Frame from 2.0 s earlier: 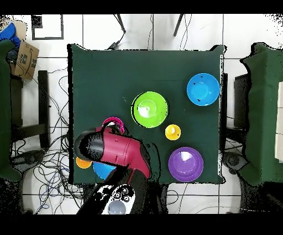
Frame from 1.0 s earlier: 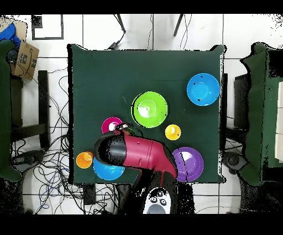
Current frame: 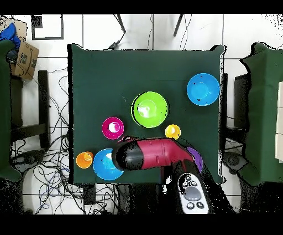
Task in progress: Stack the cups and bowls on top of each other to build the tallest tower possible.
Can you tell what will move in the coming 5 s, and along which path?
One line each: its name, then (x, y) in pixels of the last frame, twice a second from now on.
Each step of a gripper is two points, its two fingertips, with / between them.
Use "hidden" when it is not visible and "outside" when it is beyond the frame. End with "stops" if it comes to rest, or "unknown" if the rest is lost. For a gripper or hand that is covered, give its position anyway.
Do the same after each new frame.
purple bowl: (186, 164) (186, 164) (186, 164) (186, 164) (186, 164) (183, 165) (180, 167) (184, 166) stops
gripper: (134, 141)/(142, 143) (139, 149)/(148, 151) (145, 158)/(154, 158) (154, 164)/(162, 164) (161, 169)/(169, 169) (159, 170)/(167, 170) (155, 168)/(163, 167) (160, 169)/(168, 168) (163, 167)/(170, 166) (164, 168)/(172, 167) (166, 168)/(174, 167)

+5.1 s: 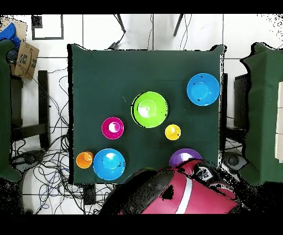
purple bowl: (186, 165) (186, 165) (187, 165) (187, 165) (189, 165) (193, 164) (194, 161) (193, 157) (190, 155) (188, 155) (184, 156)
gripper: (166, 168)/(174, 167) (166, 168)/(173, 167) (166, 168)/(173, 167) (166, 168)/(174, 167) (170, 168)/(173, 167) (175, 164)/(176, 164) (177, 162)/(178, 162) (177, 157)/(177, 157) (173, 154)/(173, 154) (170, 154)/(170, 154) (168, 152)/(168, 152)

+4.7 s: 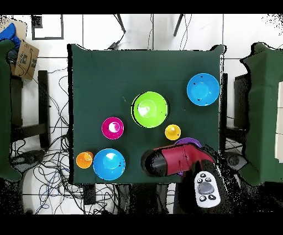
purple bowl: (187, 156) (182, 156) (177, 144) (175, 136) (173, 126) (166, 117) (153, 110) (144, 106) hidden hidden hidden
gripper: (170, 154)/(170, 154) (166, 150)/(166, 150) (161, 136)/(161, 136) (159, 126)/(159, 126) (159, 117)/(159, 117) (152, 108)/(152, 108) (137, 101)/(137, 101) (128, 102)/(128, 102) (134, 110)/(134, 110) (143, 109)/(143, 109) (145, 98)/(145, 98)

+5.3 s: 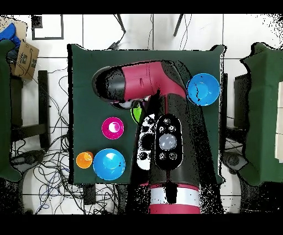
gripper: (145, 94)/(145, 94) (145, 96)/(145, 96) (142, 99)/(142, 99) (139, 102)/(139, 102) stops

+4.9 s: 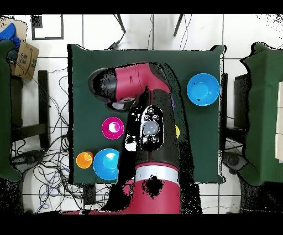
purple bowl: (157, 104) (157, 104) (156, 98) (153, 97) (152, 97) (152, 97) (152, 97) (152, 99) (154, 101) (156, 102) (156, 102)
gripper: (139, 103)/(139, 103) (140, 103)/(140, 103) (138, 99)/(138, 99) (136, 95)/(136, 95) (135, 95)/(135, 95) (135, 95)/(135, 95) (135, 95)/(135, 95) (135, 95)/(135, 95) (136, 97)/(136, 97) (139, 99)/(139, 99) (139, 99)/(139, 99)

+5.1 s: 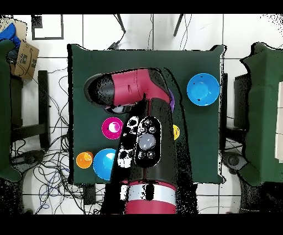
purple bowl: (156, 102) (154, 103) (151, 103) (148, 103) (147, 102) (147, 102) (148, 102) (149, 102) stops
gripper: (139, 99)/(139, 99) (137, 100)/(137, 100) (135, 100)/(135, 100) (131, 101)/(131, 101) (132, 101)/(132, 101) (132, 100)/(132, 100) (131, 98)/(135, 99) (132, 98)/(141, 100) (133, 97)/(142, 99) (134, 95)/(142, 98) (133, 93)/(142, 96)

